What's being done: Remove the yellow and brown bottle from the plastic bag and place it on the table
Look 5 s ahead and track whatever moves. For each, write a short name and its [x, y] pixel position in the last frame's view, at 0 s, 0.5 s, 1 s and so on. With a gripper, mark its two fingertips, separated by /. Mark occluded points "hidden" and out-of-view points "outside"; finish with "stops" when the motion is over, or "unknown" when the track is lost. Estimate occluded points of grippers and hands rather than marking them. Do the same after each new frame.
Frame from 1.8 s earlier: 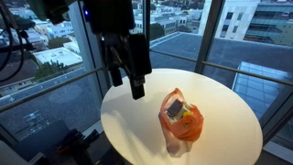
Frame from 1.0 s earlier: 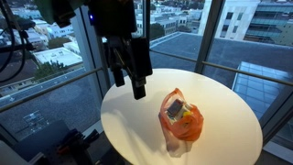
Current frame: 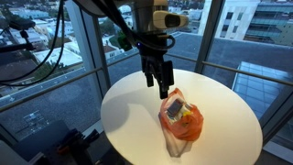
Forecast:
gripper: [164, 99]/[151, 88] [165, 96]/[157, 84] [167, 95]/[159, 83] [172, 96]/[165, 84] [178, 100]/[172, 87] [186, 106]/[179, 93] [191, 112]/[184, 99] [196, 117]/[188, 103] [196, 119]/[188, 105] [194, 118]/[187, 104] [191, 117]/[184, 103]

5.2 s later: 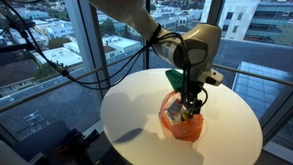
yellow and brown bottle: [184, 123] [184, 123] [184, 124] [184, 124] [184, 124] [184, 124] [184, 123] [184, 121] [183, 119] [182, 116] [182, 110]
gripper: [189, 117]/[182, 104] [188, 119]/[181, 106] [186, 122]/[180, 109] [187, 123]/[180, 109] [189, 122]/[182, 109] [189, 121]/[184, 111] [190, 120]/[185, 110] [189, 118]/[184, 109] [188, 115]/[183, 107] [186, 112]/[183, 106] [186, 104]/[183, 98]

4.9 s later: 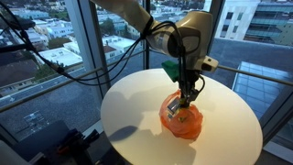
yellow and brown bottle: [183, 111] [177, 101] [165, 96] [161, 96] [159, 96] [151, 94] [145, 93] [140, 94] [134, 94] [133, 97] [134, 98]
gripper: [187, 105]/[183, 100] [179, 96]/[176, 91] [166, 90]/[162, 85] [162, 90]/[158, 85] [162, 90]/[158, 85] [154, 88]/[150, 84] [144, 86]/[140, 82] [138, 86]/[134, 82] [135, 89]/[131, 85] [134, 92]/[131, 88] [135, 94]/[131, 89]

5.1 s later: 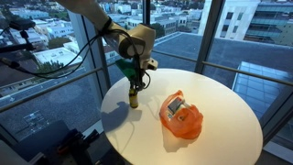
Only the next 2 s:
gripper: [135, 94]/[131, 89] [138, 94]/[131, 85] [142, 91]/[134, 82] [148, 89]/[139, 82] [148, 90]/[139, 82]

